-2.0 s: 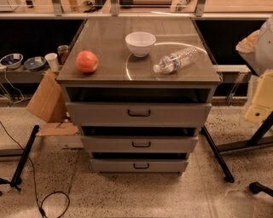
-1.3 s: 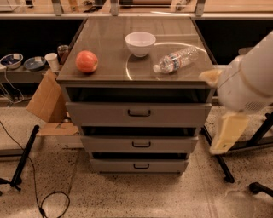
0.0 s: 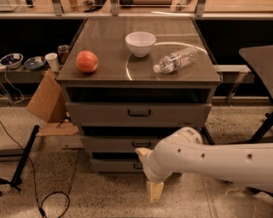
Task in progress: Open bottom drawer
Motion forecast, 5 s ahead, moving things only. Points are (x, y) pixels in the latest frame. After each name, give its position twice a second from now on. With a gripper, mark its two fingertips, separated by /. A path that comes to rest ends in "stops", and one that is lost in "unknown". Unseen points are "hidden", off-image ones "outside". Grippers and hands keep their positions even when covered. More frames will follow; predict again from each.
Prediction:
white robot gripper with yellow fingers: (136, 150)/(153, 201) (132, 152)/(148, 201) (127, 155)/(143, 200) (123, 158)/(139, 200) (120, 162)/(135, 201) (119, 164)/(130, 201) (119, 163)/(124, 199) (119, 162)/(118, 197) (119, 161)/(116, 196) (118, 160)/(116, 195) (118, 160)/(114, 194)

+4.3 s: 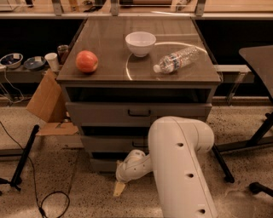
white robot gripper with yellow fingers: (118, 161)/(116, 195) (118, 160)/(115, 194) (118, 161)/(112, 195) (118, 161)/(110, 194) (119, 160)/(108, 193) (117, 156)/(107, 189) (116, 154)/(107, 187) (115, 155)/(107, 187) (115, 156)/(108, 186) (116, 157)/(111, 187) (118, 159)/(115, 190)

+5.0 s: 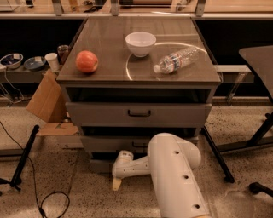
gray drawer with black handle: (139, 164) (139, 166) (139, 168) (139, 170) (139, 173) (139, 175) (139, 177) (139, 178) (139, 180) (139, 182) (139, 183)
white robot gripper with yellow fingers: (118, 159)/(115, 190) (118, 163)/(117, 195) (119, 168)/(120, 200) (119, 172)/(121, 205) (119, 178)/(122, 210) (118, 181)/(123, 213) (118, 183)/(124, 215) (119, 186)/(127, 216) (121, 189)/(129, 216) (124, 191)/(133, 216) (128, 192)/(135, 216)

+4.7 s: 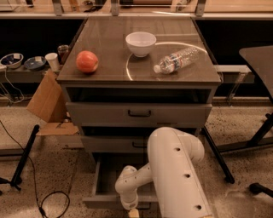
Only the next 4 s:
white robot gripper with yellow fingers: (128, 191)/(135, 216) (128, 192)/(136, 216) (133, 191)/(140, 216) (140, 189)/(146, 216) (147, 186)/(153, 216) (154, 181)/(158, 216) (162, 176)/(163, 215) (171, 175)/(171, 216) (180, 175)/(179, 216)

